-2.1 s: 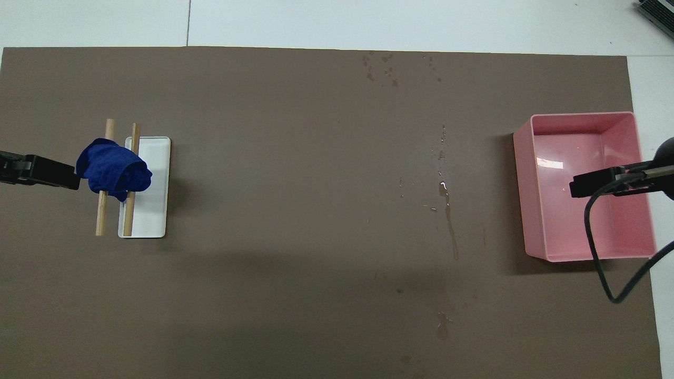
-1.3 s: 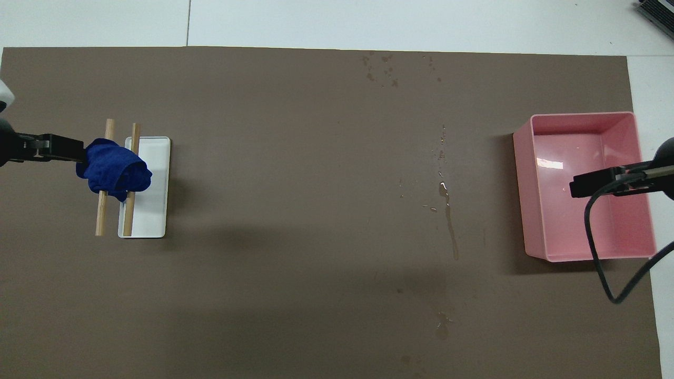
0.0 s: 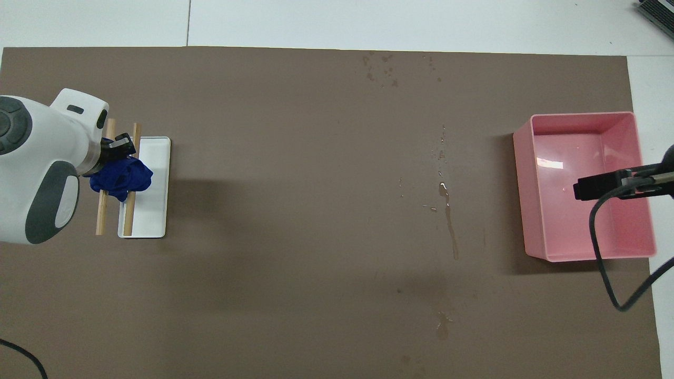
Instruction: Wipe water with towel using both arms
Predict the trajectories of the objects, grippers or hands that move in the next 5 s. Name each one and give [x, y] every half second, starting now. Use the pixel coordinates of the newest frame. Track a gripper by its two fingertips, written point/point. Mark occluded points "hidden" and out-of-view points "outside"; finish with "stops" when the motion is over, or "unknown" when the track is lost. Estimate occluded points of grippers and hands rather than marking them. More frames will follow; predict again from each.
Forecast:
blue towel: [117, 172] [122, 168] [162, 148] [207, 142] [262, 166] [310, 195] [319, 213] [321, 220] [321, 221] [354, 212] [403, 198]
robot's left gripper: [122, 154]/[94, 166] [115, 152]/[107, 157] [139, 128]/[135, 136] [183, 122]/[183, 133] [253, 153]/[251, 165] [300, 185]/[298, 196] [308, 201]/[305, 212] [313, 211]/[311, 222] [314, 211]/[312, 222] [302, 188]/[295, 224] [227, 130]/[210, 186]
robot's right gripper: [643, 184]/[579, 191] [624, 186]/[562, 194] [580, 186]/[525, 202] [489, 186]/[443, 219] [392, 194]/[363, 248] [360, 194]/[342, 252] [349, 184]/[331, 239] [334, 192]/[318, 234] [328, 213]/[324, 222] [336, 217]/[332, 226] [412, 188]/[409, 197]

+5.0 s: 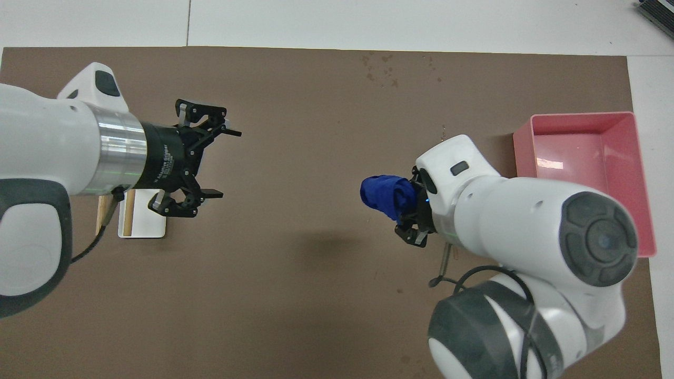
blue towel: [398, 199] [453, 184] [447, 173] [443, 173] [440, 175] [439, 178] [435, 176] [434, 176] [430, 187] [428, 197] [434, 206]
robot's left gripper: [235, 134]/[220, 190] [175, 133]/[133, 165] [133, 173]/[76, 177] [133, 180]/[76, 183] [133, 180]/[76, 183] [133, 180]/[76, 183] [133, 180]/[77, 182] [134, 180]/[77, 182] [129, 182]/[73, 182] [111, 182]/[55, 185] [112, 182]/[55, 185]
robot's right gripper: [401, 193]/[398, 201] [459, 180]/[456, 187] [453, 169]/[451, 176] [445, 166]/[443, 172] [451, 170]/[448, 176] [447, 177]/[444, 182] [441, 176]/[438, 179] [439, 175]/[438, 177] [429, 183]/[428, 185] [431, 202]/[430, 203] [443, 219]/[442, 220]

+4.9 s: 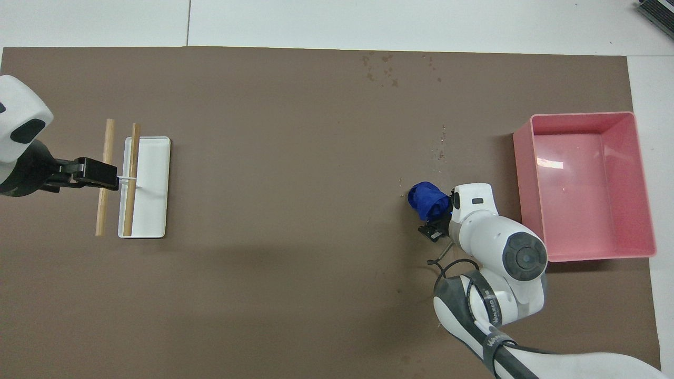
blue towel: [432, 202] [441, 221] [445, 228] [445, 239] [442, 250] [444, 223] [453, 191] [471, 172] [515, 165] [573, 164] [616, 163]
robot's right gripper: [442, 216]/[441, 217] [446, 224]/[444, 226] [453, 233]/[451, 234] [449, 249]/[448, 250] [445, 266]/[443, 267] [438, 225]/[437, 226] [460, 172]/[459, 173] [477, 170]/[476, 171] [524, 174]/[523, 176] [574, 171]/[573, 173] [618, 170]/[617, 171]

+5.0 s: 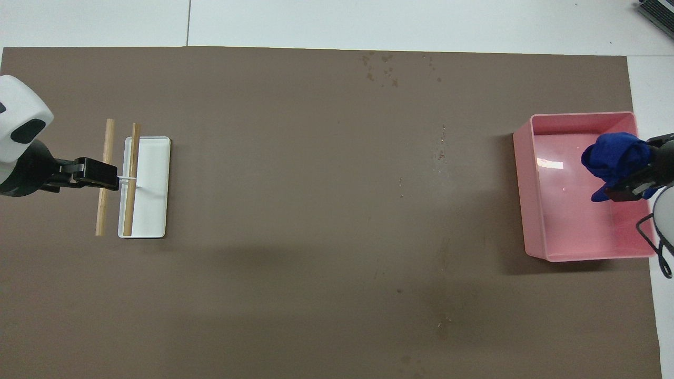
blue towel: [618, 163] [587, 172] [571, 177] [558, 181] stops
robot's right gripper: [617, 171]/[615, 172] [591, 175]/[589, 178] [606, 161]/[582, 187] [604, 153]/[571, 184] [569, 153]/[523, 170] [595, 171]/[542, 185] [600, 177]/[544, 188] [602, 178]/[545, 191] [613, 174]/[555, 185] stops

